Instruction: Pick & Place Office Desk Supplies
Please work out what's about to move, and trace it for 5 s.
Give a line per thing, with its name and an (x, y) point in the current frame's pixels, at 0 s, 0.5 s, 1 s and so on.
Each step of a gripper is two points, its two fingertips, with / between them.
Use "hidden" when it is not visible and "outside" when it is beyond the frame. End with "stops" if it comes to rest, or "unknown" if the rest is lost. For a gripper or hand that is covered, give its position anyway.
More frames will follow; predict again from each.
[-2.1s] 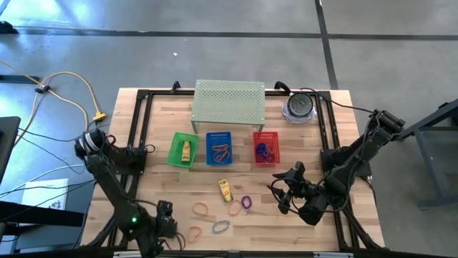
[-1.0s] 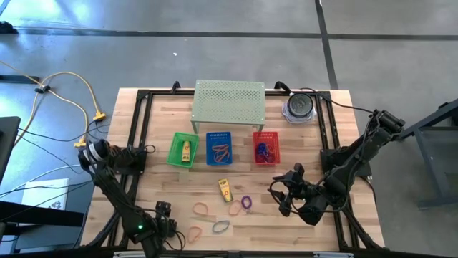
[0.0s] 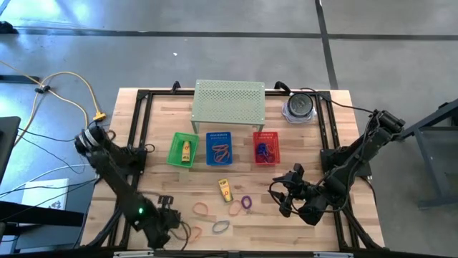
robot's left gripper: (172, 222)/(171, 227) (185, 161)/(187, 165) (178, 149)/(181, 152) (182, 153)/(185, 156) (186, 150)/(189, 153) (188, 151)/(191, 154) (188, 150)/(192, 154) (188, 150)/(193, 157) (188, 148)/(192, 160) (189, 200)/(183, 214) (190, 217)/(185, 231)
robot's right gripper: (268, 190)/(272, 180) (268, 190)/(272, 179) (266, 187)/(270, 177) (259, 200)/(262, 191) (261, 206)/(263, 197) (261, 206)/(263, 197) (261, 206)/(263, 197) (261, 206)/(263, 197) (258, 201)/(260, 190) (254, 197)/(256, 185) (251, 193)/(253, 182)

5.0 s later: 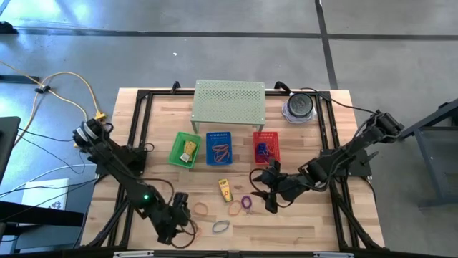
orange rubber band: (200, 209) (200, 209) (200, 209) (200, 209) (200, 209) (201, 209) (201, 209) hidden hidden hidden (220, 150)
robot's left gripper: (190, 217)/(185, 231) (182, 222)/(183, 236) (186, 217)/(192, 228) (200, 201)/(199, 215) (202, 197)/(200, 210) (200, 199)/(199, 207) (200, 202)/(200, 202) (206, 208)/(206, 208) (221, 189)/(221, 189) (217, 146)/(217, 146) (217, 143)/(217, 143)
robot's right gripper: (251, 193)/(253, 182) (251, 193)/(252, 182) (252, 195)/(252, 184) (251, 199)/(251, 187) (249, 202)/(248, 191) (247, 211)/(246, 200) (251, 220)/(248, 208) (252, 221)/(249, 209) (254, 227)/(253, 214) (258, 231)/(257, 218) (263, 233)/(262, 220)

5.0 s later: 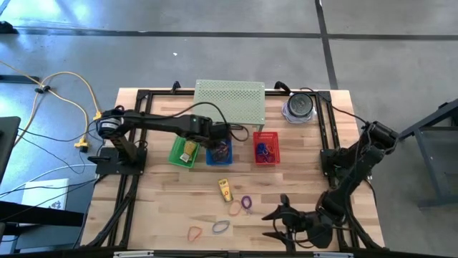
robot's left gripper: (217, 142)/(217, 142) (217, 142)/(217, 144) (219, 140)/(222, 145) (211, 159)/(211, 165) (184, 186)/(182, 193) (188, 201)/(187, 209) (194, 211)/(194, 219) (196, 210)/(196, 218) stops
robot's right gripper: (263, 233)/(262, 220) (260, 236)/(260, 223) (260, 238)/(260, 225) (249, 233)/(248, 219) (241, 213)/(242, 200) (236, 203)/(236, 192) (236, 203)/(236, 193) (235, 205)/(236, 195) (236, 207)/(236, 197) (237, 201)/(237, 200) (237, 203)/(237, 202)

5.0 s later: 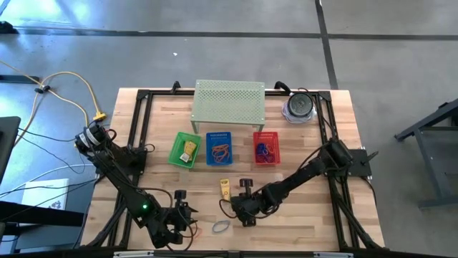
orange rubber band: (236, 208) hidden hidden hidden (217, 151) stops
robot's left gripper: (198, 213)/(198, 221) (199, 213)/(198, 221) (202, 210)/(202, 218) (209, 203)/(210, 211) (209, 209)/(210, 217) (205, 217)/(205, 225) (204, 218)/(205, 226) (203, 222)/(203, 230) (201, 228)/(200, 237) (203, 226)/(202, 234) (206, 222)/(205, 230)
robot's right gripper: (237, 203)/(237, 203) (248, 192)/(248, 192) (248, 189)/(248, 189) (225, 183)/(225, 183) (218, 145)/(218, 145) (219, 141)/(219, 141) (218, 144)/(219, 140) (239, 165)/(242, 155) (256, 188)/(260, 178) (249, 193)/(254, 184) (252, 202)/(255, 192)

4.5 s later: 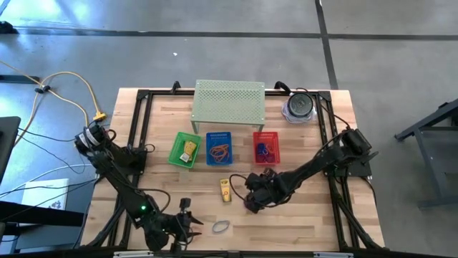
robot's right gripper: (249, 193)/(254, 184) (252, 202)/(255, 192) (251, 200)/(254, 190) (251, 201)/(253, 191) (249, 201)/(250, 193) (249, 199)/(249, 199) (255, 200)/(255, 200) (269, 169)/(269, 169) (270, 144)/(270, 144) (267, 143)/(268, 142) (264, 146)/(270, 139)

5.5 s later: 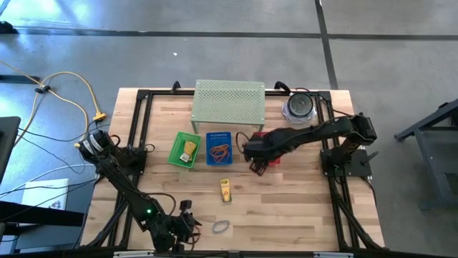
orange rubber band: (194, 234) (194, 234) (194, 234) (194, 234) (194, 234) (194, 234) (195, 234) (198, 232) (210, 217) (217, 179) (223, 149)
robot's left gripper: (202, 227)/(201, 235) (195, 233)/(193, 241) (195, 237)/(194, 245) (196, 236)/(195, 243) (199, 233)/(199, 240) (198, 234)/(199, 241) (199, 232)/(199, 239) (200, 234)/(200, 234) (214, 220)/(214, 220) (222, 166)/(222, 166) (218, 149)/(218, 149)
robot's right gripper: (261, 158)/(266, 150) (256, 195)/(260, 185) (249, 233)/(250, 221) (245, 243)/(246, 230) (245, 242)/(245, 230) (245, 242)/(245, 230) (246, 244)/(246, 231) (245, 246)/(245, 233) (244, 247)/(244, 234) (245, 246)/(244, 234) (243, 238)/(241, 226)

